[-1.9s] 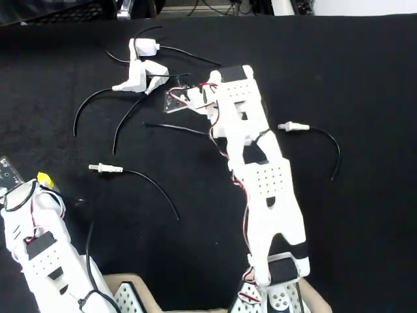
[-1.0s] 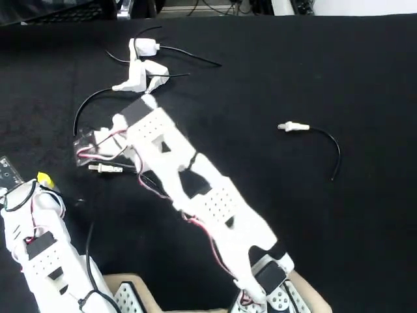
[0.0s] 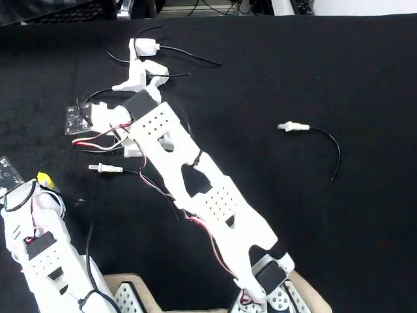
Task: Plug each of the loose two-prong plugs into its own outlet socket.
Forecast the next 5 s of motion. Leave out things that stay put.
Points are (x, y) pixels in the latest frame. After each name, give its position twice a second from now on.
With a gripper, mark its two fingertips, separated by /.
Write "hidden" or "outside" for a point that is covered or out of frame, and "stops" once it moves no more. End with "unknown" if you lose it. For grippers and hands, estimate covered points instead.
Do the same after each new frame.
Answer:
white outlet socket with black cord: (171, 145) (180, 131) (182, 130) (182, 131) (182, 133) (183, 138) (184, 145) (185, 152) stops
left gripper: (35, 178)/(40, 173) (35, 178)/(40, 173) (35, 178)/(40, 173) (35, 178)/(40, 173) (35, 178)/(40, 173) (36, 178)/(40, 173) (35, 178)/(40, 173) (35, 178)/(40, 173) (70, 160)/(76, 156) (81, 160)/(86, 163) (93, 160)/(96, 170)
right gripper: (175, 155)/(172, 134) (183, 140)/(181, 120) (185, 140)/(184, 119) (186, 141)/(184, 120) (185, 143)/(186, 121) (184, 147)/(193, 124) (194, 141)/(212, 118) (220, 115)/(245, 98) (287, 131)/(314, 116) (289, 135)/(316, 124) (290, 139)/(319, 132)

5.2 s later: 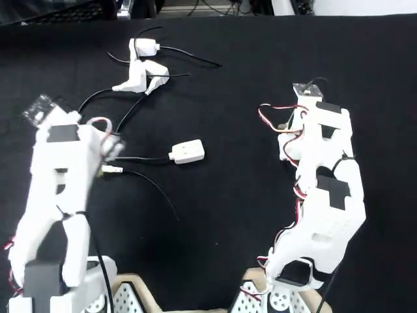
left gripper: (98, 160)/(100, 173) (99, 154)/(97, 186) (97, 157)/(95, 186) (108, 157)/(103, 187) (107, 159)/(102, 187) (104, 161)/(100, 184) (104, 164)/(102, 179) (106, 165)/(104, 175) (109, 164)/(105, 172) (111, 161)/(106, 169) (113, 158)/(107, 165)

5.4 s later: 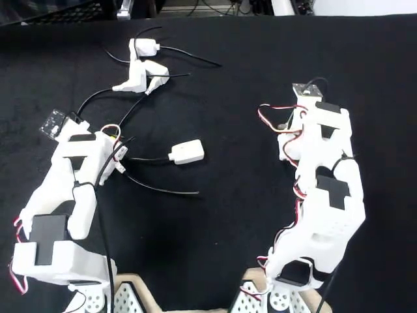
white two-prong plug with black cord: (115, 162) (127, 150) (138, 137) (134, 130) (128, 125) (136, 127) (155, 134) (168, 146) hidden hidden hidden
left gripper: (115, 156)/(108, 162) (125, 143)/(121, 151) (136, 130)/(135, 140) (129, 126)/(138, 129) (119, 124)/(139, 120) (127, 125)/(148, 123) (147, 129)/(168, 131) (160, 140)/(180, 145) (158, 146)/(176, 153) (160, 146)/(179, 153) (164, 145)/(184, 151)
right gripper: (291, 140)/(320, 135) (291, 140)/(320, 135) (291, 140)/(320, 135) (291, 140)/(320, 135) (291, 140)/(320, 135) (276, 132)/(304, 124) (236, 116)/(257, 101) (184, 149)/(198, 130) (169, 160)/(181, 142) stops

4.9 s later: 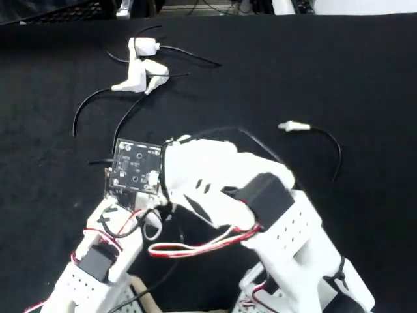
white two-prong plug with black cord: hidden (176, 150) (175, 149) (178, 150) (182, 160) (179, 156) (159, 155) (144, 151) (139, 131) (144, 123) (153, 128)
left gripper: (164, 145)/(183, 151) (167, 144)/(186, 151) (166, 142)/(185, 148) (169, 143)/(187, 150) (174, 153)/(191, 160) (172, 149)/(187, 157) (152, 149)/(165, 153) (137, 147)/(148, 147) (133, 129)/(144, 130) (137, 122)/(148, 124) (146, 127)/(157, 129)
right gripper: (169, 162)/(182, 143) (175, 154)/(184, 139) (176, 152)/(182, 142) (177, 151)/(183, 141) (177, 155)/(184, 142) (185, 156)/(199, 138) (235, 154)/(253, 145) (260, 155)/(279, 151) (270, 153)/(289, 150) (276, 152)/(295, 151) (280, 152)/(298, 151)

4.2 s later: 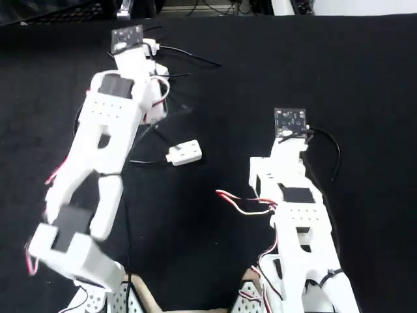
white outlet socket with black cord: (182, 153) (182, 153) (182, 153) (182, 153) (182, 153) (182, 153) (182, 153) (182, 153) (182, 154) (172, 154) (164, 154)
white two-prong plug with black cord: (139, 119) (148, 125) (157, 130) (183, 140) (196, 142) (193, 141) (190, 138) (192, 140) (192, 143) (182, 142) (174, 141)
left gripper: (132, 119)/(142, 121) (141, 124)/(151, 126) (150, 129)/(160, 130) (176, 141)/(186, 142) (189, 142)/(200, 144) (186, 141)/(196, 142) (183, 138)/(194, 139) (185, 140)/(195, 142) (186, 143)/(196, 145) (176, 143)/(186, 144) (168, 143)/(179, 143)

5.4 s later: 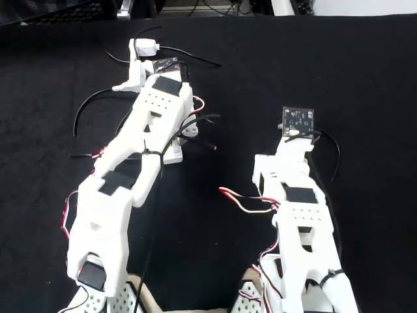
white two-prong plug with black cord: (175, 142) (175, 142) (177, 143) (179, 143) (179, 143) (179, 143) (177, 142) (176, 141) (172, 142) (170, 142) (167, 138)
left gripper: (169, 143)/(179, 143) (167, 143)/(189, 147) (165, 138)/(204, 139) (101, 74)/(141, 68) (37, 141)/(75, 135) (28, 159)/(65, 153) stops
right gripper: (281, 151)/(300, 151) (281, 151)/(300, 151) (279, 151)/(298, 151) (278, 151)/(297, 151) (260, 151)/(276, 148) (218, 152)/(229, 147) (195, 146)/(204, 141) (177, 138)/(184, 134) stops

